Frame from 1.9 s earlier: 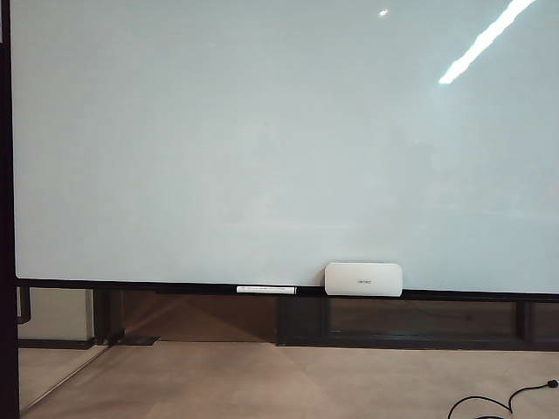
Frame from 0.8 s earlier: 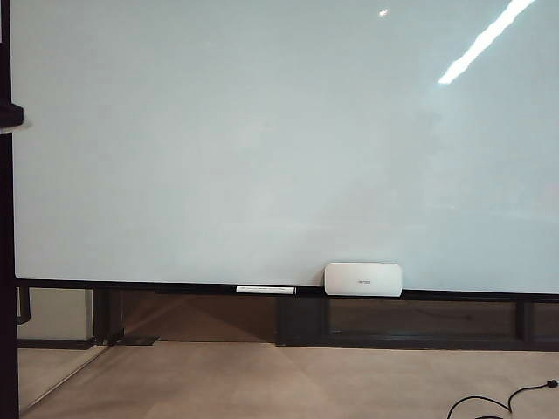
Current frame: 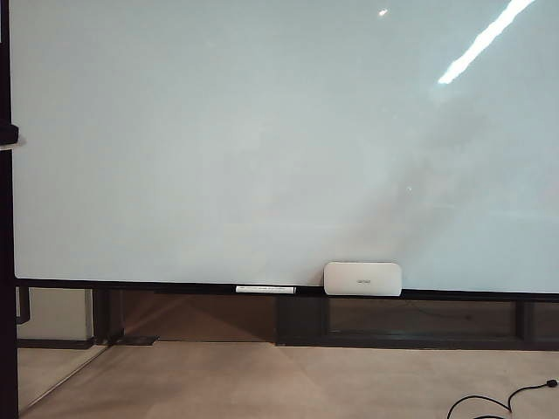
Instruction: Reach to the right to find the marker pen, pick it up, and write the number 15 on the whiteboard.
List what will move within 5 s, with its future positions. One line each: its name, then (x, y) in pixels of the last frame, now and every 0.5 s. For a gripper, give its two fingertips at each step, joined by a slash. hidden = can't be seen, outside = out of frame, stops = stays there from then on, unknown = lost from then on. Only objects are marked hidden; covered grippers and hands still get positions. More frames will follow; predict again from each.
robot's left gripper: (42, 154)/(42, 154) (39, 148)/(39, 148) (34, 153)/(34, 153) (31, 157)/(31, 157) (37, 156)/(37, 156) (31, 159)/(31, 159) (28, 181)/(28, 181) (24, 180)/(24, 180) (20, 182)/(20, 182) stops

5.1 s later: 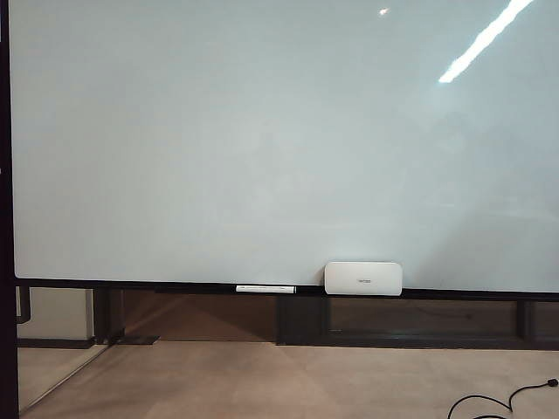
robot's left gripper: (17, 183)/(17, 183) (16, 183)/(16, 183) (14, 183)/(15, 183) (15, 178)/(15, 178) (16, 171)/(16, 171) (14, 171)/(14, 171) stops

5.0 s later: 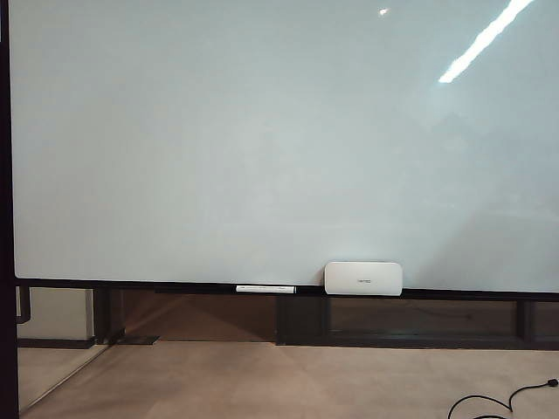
white marker pen: hidden hidden hidden hidden hidden (531, 45) (383, 82) (348, 49) (322, 34) (310, 34) (312, 44)
robot's left gripper: (10, 172)/(10, 172) (10, 172)/(10, 172) (31, 142)/(31, 142) (43, 123)/(43, 123) (44, 101)/(44, 101) (10, 53)/(10, 53) (46, 36)/(46, 36) outside outside outside outside
robot's right gripper: outside outside outside outside outside (540, 42)/(548, 43) (391, 89)/(397, 91) (341, 40)/(347, 42) (336, 40)/(343, 43) (315, 32)/(322, 34) (320, 48)/(327, 50)

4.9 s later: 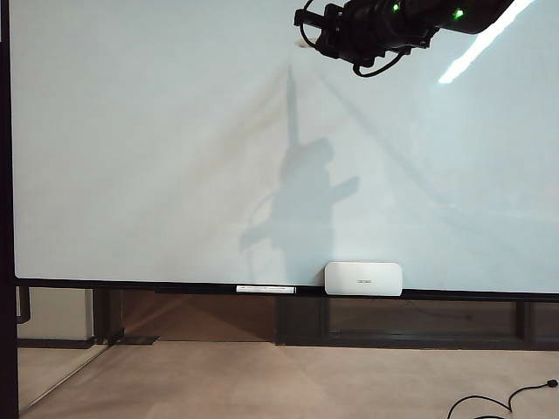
white marker pen: (312, 44) (313, 44) (309, 41) (308, 41) (308, 44) (310, 50) (311, 56) (310, 79) (308, 101) (308, 115) (308, 110)
robot's right gripper: (319, 45)/(326, 47) (320, 45)/(327, 47) (315, 41)/(322, 42) (313, 38)/(320, 40) (313, 42)/(320, 43) (315, 51)/(322, 53) (317, 49)/(324, 50) (316, 78)/(323, 79) (314, 126)/(321, 126) (315, 140)/(322, 141) (312, 141)/(319, 142)

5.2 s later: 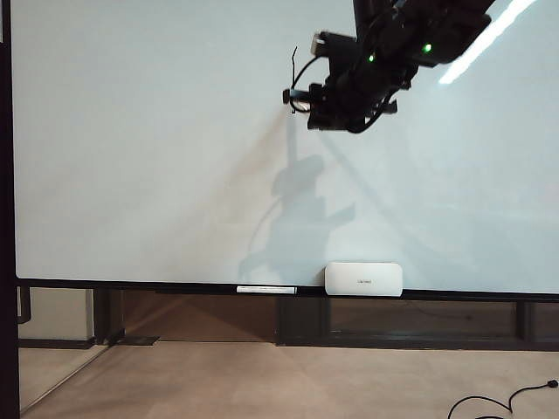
white marker pen: (308, 103) (315, 64) (331, 39) (339, 42) (339, 46) (337, 49) (336, 55) (335, 54) (342, 57) (353, 58) (342, 47)
robot's right gripper: (311, 124)/(318, 125) (311, 77)/(318, 78) (337, 58)/(345, 57) (343, 60)/(350, 60) (335, 74)/(342, 74) (341, 64)/(348, 64) (340, 66)/(347, 66) (340, 74)/(347, 74) (347, 75)/(354, 75) (363, 83)/(370, 82) (344, 42)/(352, 42)

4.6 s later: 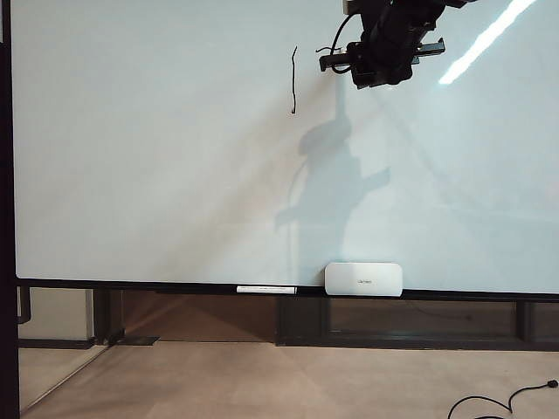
white marker pen: (355, 58) (339, 44) (332, 45) (330, 52) (331, 54) (333, 55) (333, 59) (331, 76) (331, 85) (332, 87) (339, 88)
robot's right gripper: (363, 84)/(370, 83) (340, 51)/(347, 50) (336, 68)/(343, 68) (336, 72)/(343, 72) (336, 77)/(343, 77) (339, 79)/(346, 78) (340, 77)/(347, 77) (338, 107)/(345, 106) (340, 113)/(347, 112) (340, 114)/(347, 114) (351, 117)/(358, 117)

